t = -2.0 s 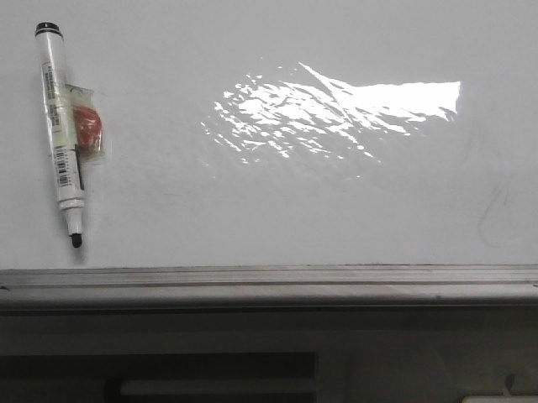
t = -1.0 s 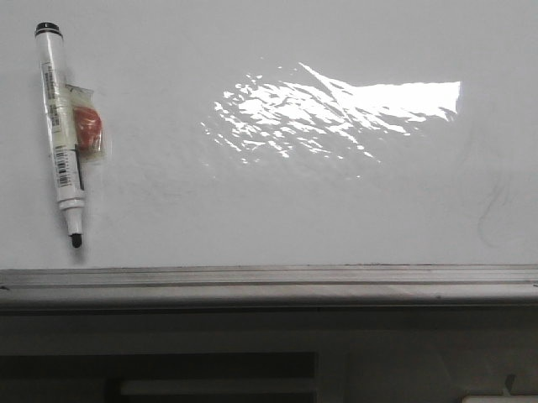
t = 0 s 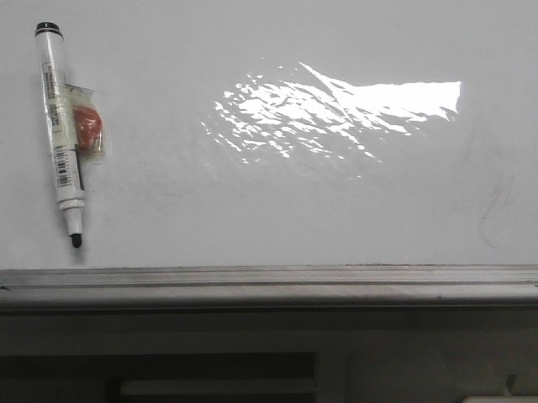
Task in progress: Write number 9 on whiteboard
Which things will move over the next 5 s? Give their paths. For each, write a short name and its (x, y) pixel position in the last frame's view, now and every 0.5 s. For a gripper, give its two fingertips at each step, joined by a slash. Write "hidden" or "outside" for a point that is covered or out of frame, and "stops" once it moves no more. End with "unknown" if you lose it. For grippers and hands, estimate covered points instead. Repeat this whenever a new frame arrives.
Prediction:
white marker with taped red magnet: (65, 133) (65, 133) (65, 133) (65, 133) (65, 133) (71, 134) (100, 143) (129, 151) (185, 141) (195, 149) (197, 148)
left gripper: outside outside outside outside outside (54, 144)/(25, 142) (90, 169)/(66, 161) (126, 195)/(106, 180) (164, 203)/(148, 170) (174, 210)/(160, 170) (174, 213)/(160, 170)
right gripper: outside outside outside outside outside outside outside outside (350, 87)/(403, 92) (221, 132)/(297, 133) (187, 137)/(235, 142)

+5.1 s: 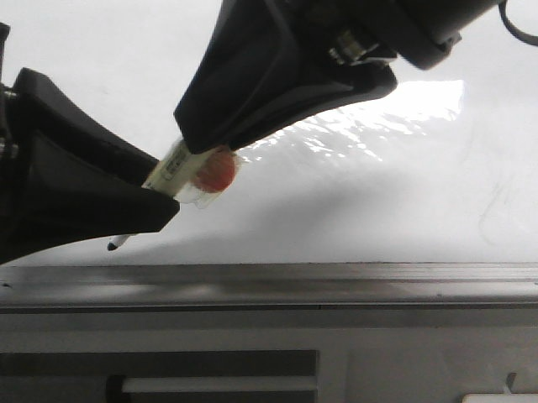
white marker with taped red magnet: (197, 148) (256, 60) (283, 56) (309, 51) (317, 53) (247, 84) (196, 93) (144, 89) (92, 85) (90, 100) (97, 114)
left gripper: (174, 214)/(159, 170) (95, 140)/(76, 95) (61, 116)/(56, 71) (27, 91)/(35, 47) (25, 85)/(37, 39) (150, 154)/(124, 96) (189, 180)/(151, 127) (149, 162)/(117, 134) (110, 143)/(83, 142) (112, 142)/(82, 148) (120, 140)/(87, 150)
right gripper: (185, 136)/(225, 143) (261, 27)/(294, 44) (288, 21)/(321, 37) (316, 15)/(347, 30) (322, 17)/(355, 32) (245, 52)/(286, 65) (200, 54)/(254, 74) (187, 46)/(258, 70) (174, 37)/(263, 66) (181, 25)/(271, 47) (194, 13)/(280, 24)

